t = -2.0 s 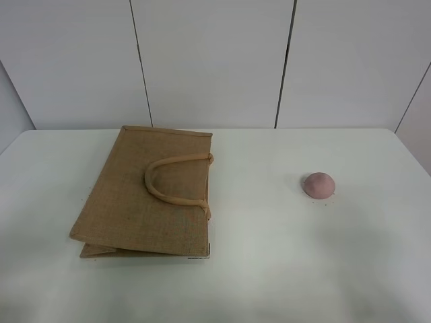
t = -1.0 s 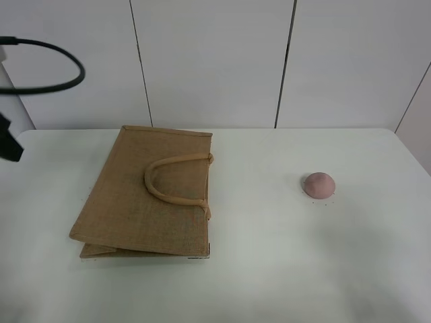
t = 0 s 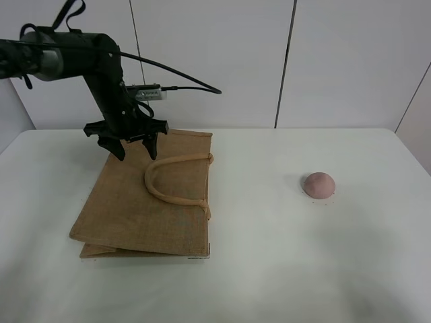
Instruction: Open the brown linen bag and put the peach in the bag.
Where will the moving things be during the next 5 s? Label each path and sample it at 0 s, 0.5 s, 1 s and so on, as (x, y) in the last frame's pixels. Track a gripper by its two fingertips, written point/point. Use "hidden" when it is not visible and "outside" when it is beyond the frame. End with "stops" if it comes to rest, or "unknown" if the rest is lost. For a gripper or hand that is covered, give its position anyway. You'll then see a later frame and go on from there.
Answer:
brown linen bag: (151, 194) (151, 194) (151, 195) (151, 195) (151, 193) (150, 186) (149, 178) (151, 176) (157, 176) stops
left gripper: (122, 160)/(154, 159) (134, 176)/(164, 176) (139, 186)/(164, 185) (143, 187)/(158, 187) (142, 147)/(149, 148) (129, 84)/(138, 85) (120, 54)/(129, 56) (118, 49)/(129, 51) stops
right gripper: outside outside outside outside outside outside outside outside (387, 214)/(427, 215) (336, 180)/(377, 178) (309, 181)/(350, 178)

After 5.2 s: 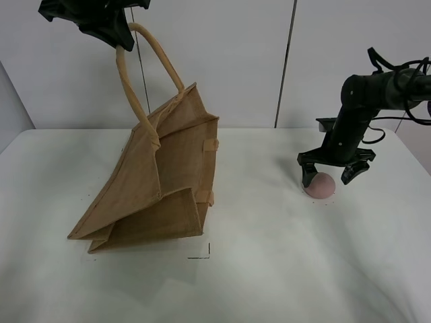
pink peach: (319, 186) (320, 185) (303, 146) (254, 124) (185, 137) (172, 160) (167, 173) (162, 175) stops
left gripper: (121, 49)/(131, 51) (121, 49)/(131, 51) (117, 43)/(127, 44) (113, 38)/(125, 39) stops
right gripper: (305, 187)/(345, 184) (310, 191)/(331, 188) (298, 153)/(310, 147) (244, 128)/(257, 128) (169, 136)/(181, 146) (157, 163)/(171, 167) (162, 170)/(179, 170) (207, 158)/(244, 147) (283, 149)/(322, 143) (332, 152)/(375, 152) (357, 181)/(401, 182)

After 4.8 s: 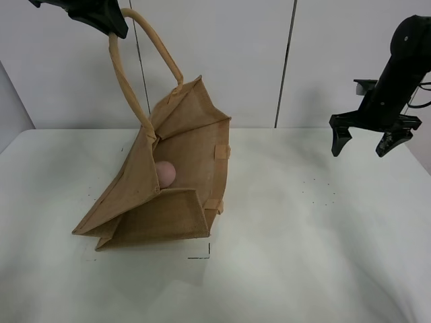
brown linen bag: (162, 173) (162, 173) (162, 173) (162, 173) (167, 179) (168, 192) stops
left gripper: (112, 36)/(124, 38) (112, 36)/(124, 38) (112, 36)/(124, 38) (112, 36)/(124, 38) (116, 54)/(126, 56) (144, 117)/(151, 118) (161, 164)/(186, 163) (123, 146)/(152, 150) (74, 151)/(105, 151) (62, 151)/(93, 149) (18, 216)/(31, 214)
right gripper: (335, 156)/(380, 157) (389, 219)/(430, 221) (430, 268)/(430, 271) outside outside outside outside outside outside outside outside

